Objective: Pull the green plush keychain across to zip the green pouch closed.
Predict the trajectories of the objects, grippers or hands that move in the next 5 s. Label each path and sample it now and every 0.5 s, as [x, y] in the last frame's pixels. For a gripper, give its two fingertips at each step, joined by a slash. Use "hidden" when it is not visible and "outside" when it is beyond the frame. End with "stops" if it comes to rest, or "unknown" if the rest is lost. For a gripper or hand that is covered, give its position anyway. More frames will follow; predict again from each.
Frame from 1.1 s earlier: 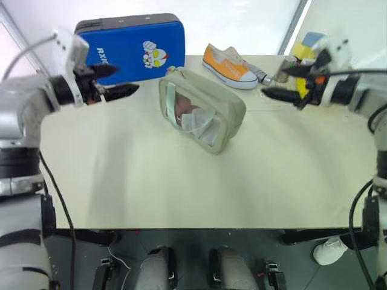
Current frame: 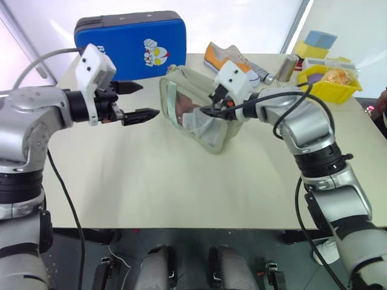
green pouch with clear window: [202, 111] [198, 115] [195, 121] [193, 125] [194, 126] [194, 126] [193, 126] [192, 125] [192, 125] [193, 124] [197, 124]
green plush keychain: [172, 69] [162, 80] [151, 94] [144, 104] [145, 105] [144, 105] [153, 103] [168, 100] [183, 97] [188, 97] [192, 97]
left gripper: [144, 87]/[160, 112] [130, 85]/[148, 106] [114, 84]/[134, 101] [110, 86]/[131, 101] [127, 92]/[145, 107] [138, 97]/[145, 105] [141, 102]/[145, 110] [143, 105]/[151, 120] [145, 108]/[157, 130] [148, 115]/[156, 127] [154, 121]/[155, 124]
right gripper: [209, 98]/[199, 109] [217, 102]/[210, 114] [226, 106]/[223, 123] [232, 113]/[229, 132] [228, 121]/[223, 132] [228, 124]/[223, 131] [227, 122]/[222, 129] [225, 119]/[221, 126] [224, 116]/[220, 123] [221, 104]/[216, 117] [216, 84]/[210, 109]

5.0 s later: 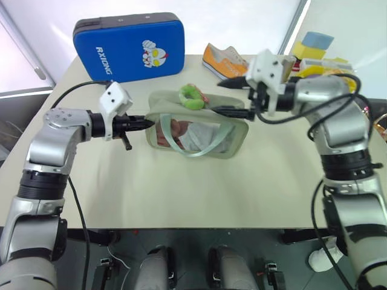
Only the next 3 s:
green plush keychain: [192, 97] [194, 97] [197, 95] [232, 94] [266, 92] [278, 113] [262, 134]
left gripper: [154, 121]/[155, 124] [156, 121]/[157, 124] [160, 121]/[161, 123] [159, 123]/[160, 125] [158, 125]/[159, 127] [156, 123]/[160, 129] [149, 112]/[160, 129]
right gripper: [216, 84]/[210, 109] [197, 90]/[191, 107] [195, 99]/[190, 106] [231, 95]/[226, 100] [266, 90]/[263, 94] [283, 101]/[277, 107] [281, 101]/[265, 116]

